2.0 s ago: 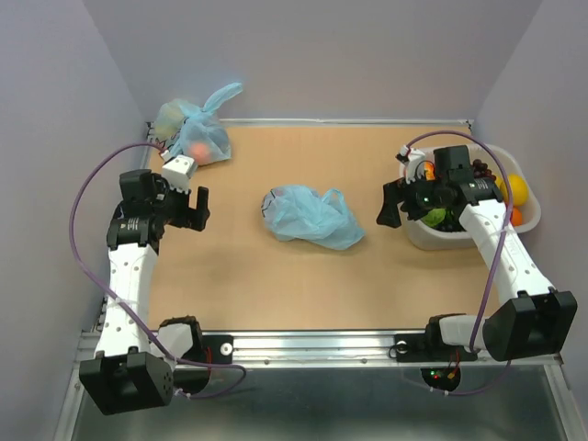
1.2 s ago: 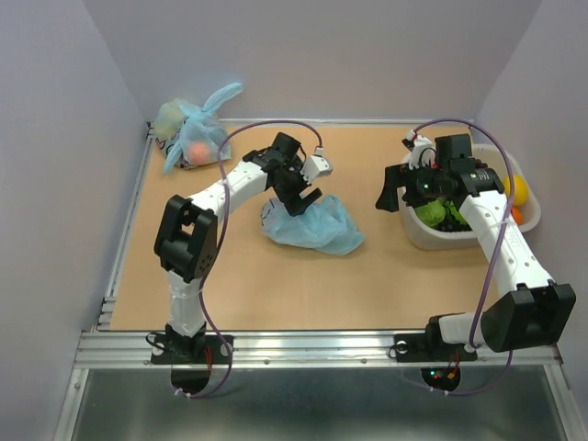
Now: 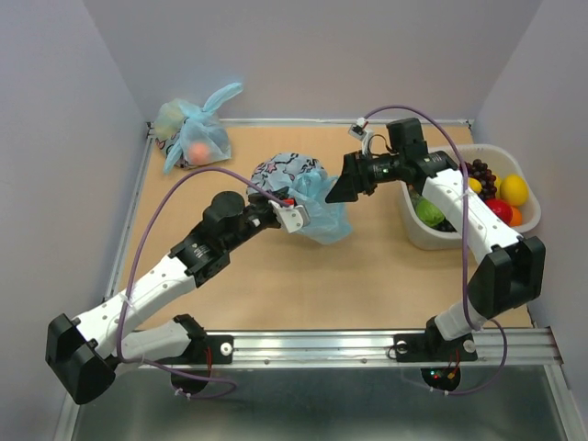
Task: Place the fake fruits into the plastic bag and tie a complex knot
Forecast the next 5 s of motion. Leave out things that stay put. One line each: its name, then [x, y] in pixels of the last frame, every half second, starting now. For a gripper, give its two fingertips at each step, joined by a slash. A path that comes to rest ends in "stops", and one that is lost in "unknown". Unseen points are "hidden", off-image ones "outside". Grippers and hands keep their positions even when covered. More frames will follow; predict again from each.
light blue printed plastic bag: [301, 196] [302, 198] [303, 197] [306, 196] [310, 198] [323, 210] [325, 211] [316, 203] [299, 188] [296, 182] [300, 210]
robot's left gripper: [289, 189]/[289, 189] [291, 191]/[291, 191] [287, 189]/[287, 189] [270, 192]/[270, 192] [236, 199]/[251, 213] [278, 176]/[297, 197] [307, 196]/[326, 209] [319, 194]/[340, 204] [320, 190]/[320, 190] [235, 153]/[235, 153] [247, 205]/[247, 205]
robot's right gripper: [325, 199]/[337, 192] [324, 190]/[341, 183] [331, 188]/[350, 179] [347, 179]/[347, 179] [370, 151]/[370, 151] [349, 178]/[349, 178] [348, 174]/[348, 174] [348, 175]/[348, 175] [353, 176]/[353, 176] [409, 173]/[409, 173] [377, 184]/[402, 179]

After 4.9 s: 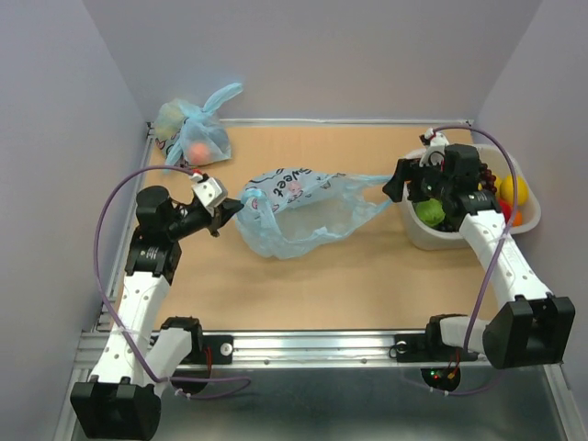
light blue printed plastic bag: [301, 210] [293, 209] [290, 207] [293, 198] [320, 208] [304, 197] [298, 184] [301, 181] [304, 179] [304, 173] [296, 152]
robot's left gripper: [243, 203]/[243, 203] [256, 201]/[256, 201] [260, 205]/[260, 205] [247, 200]/[247, 200] [208, 170]/[237, 189] [220, 217]/[242, 216] [262, 224]/[284, 224] [267, 217]/[289, 208] [279, 212]/[301, 203] [280, 205]/[281, 204] [251, 148]/[251, 148]
robot's right gripper: [383, 187]/[406, 184] [333, 165]/[350, 134] [300, 211]/[306, 177] [305, 165]/[305, 165] [317, 173]/[317, 173] [307, 156]/[307, 156] [305, 148]/[305, 148] [303, 143]/[303, 143] [302, 147]/[302, 147] [302, 145]/[302, 145] [336, 145]/[336, 145]

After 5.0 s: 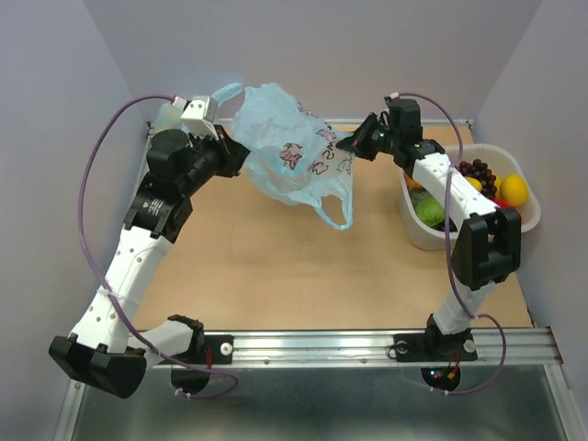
light blue printed plastic bag: [296, 152] [311, 214] [313, 236] [313, 238] [309, 241] [304, 239] [292, 216] [297, 214] stops
robot's left gripper: [252, 148]/[252, 148] [275, 207]/[275, 207] [274, 200]/[274, 200] [279, 204]/[279, 204] [281, 207]/[281, 207] [276, 203]/[276, 203] [267, 195]/[267, 195] [265, 189]/[265, 189] [261, 180]/[261, 180] stops
robot's right gripper: [336, 145]/[336, 145] [332, 193]/[347, 198] [346, 188]/[361, 165] [322, 228]/[318, 187] [319, 258]/[307, 227] [292, 183]/[292, 183] [335, 152]/[335, 152] [335, 146]/[345, 155] [409, 110]/[430, 112] [423, 156]/[449, 156] [412, 186]/[435, 188]

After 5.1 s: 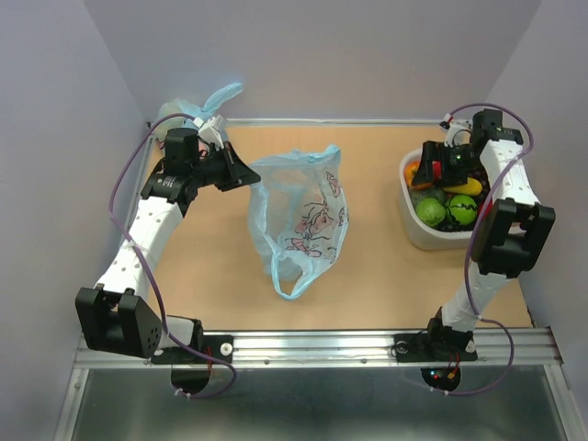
orange-red tomato: [420, 174] [419, 174] [419, 150] [308, 199] [293, 209] [305, 216] [304, 215] [304, 215] [304, 215] [301, 212] [301, 210]
light green round fruit: [430, 211] [430, 211] [430, 211] [430, 211] [430, 211] [430, 211] [431, 213] [427, 194] [356, 173] [314, 222] [302, 237]
robot's right gripper: [412, 184]/[434, 186] [412, 179]/[428, 181] [414, 159]/[430, 157] [315, 211]/[322, 193] [360, 175]/[380, 159] [425, 187]/[451, 184] [421, 209]/[444, 208] [424, 215]/[441, 214] [359, 179]/[371, 168] [318, 193]/[335, 173] [437, 196]/[469, 188]

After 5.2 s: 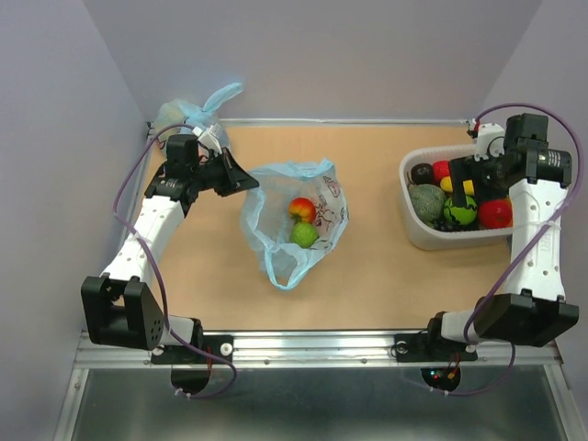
light blue printed plastic bag: [294, 218] [293, 218] [293, 219] [293, 219] [293, 220] [293, 215] [292, 206] stops
small striped watermelon: [460, 209] [460, 210] [451, 190] [436, 156] [338, 177] [302, 204] [287, 219] [267, 232] stops
long yellow fruit: [461, 186] hidden hidden [459, 177] [459, 177] [459, 177] [459, 177] hidden [459, 177] [460, 177] [454, 165]
robot's right gripper: [454, 202]/[489, 194] [461, 204]/[489, 184] [449, 225]/[471, 207] [448, 178]/[471, 161] [321, 198]/[332, 176] [295, 206]/[308, 186] [296, 193]/[310, 169] [405, 194]/[429, 184] [453, 166]/[481, 171] [450, 172]/[471, 177] [452, 160]/[466, 163]

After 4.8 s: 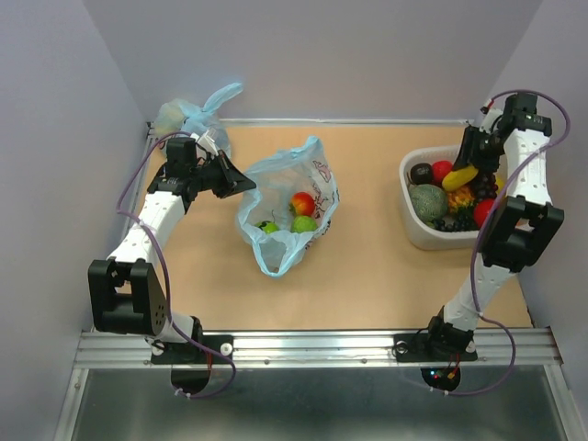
long yellow fruit: [460, 177] [422, 169] [341, 204] [288, 227] stops
bunch of dark red grapes: [478, 177] [478, 177] [478, 177] [478, 177] [478, 177] [478, 177] [478, 177] [476, 175] [476, 152] [391, 147] [294, 188]
robot's right gripper: [454, 169]/[469, 172] [401, 141]/[412, 141] [287, 182]/[304, 167] [326, 175]/[348, 158] [452, 166]/[485, 161] [475, 177]/[508, 167] [473, 189]/[499, 182] [476, 185]/[484, 183] [478, 155]/[487, 153] [401, 148]/[406, 143] [299, 188]/[300, 180]

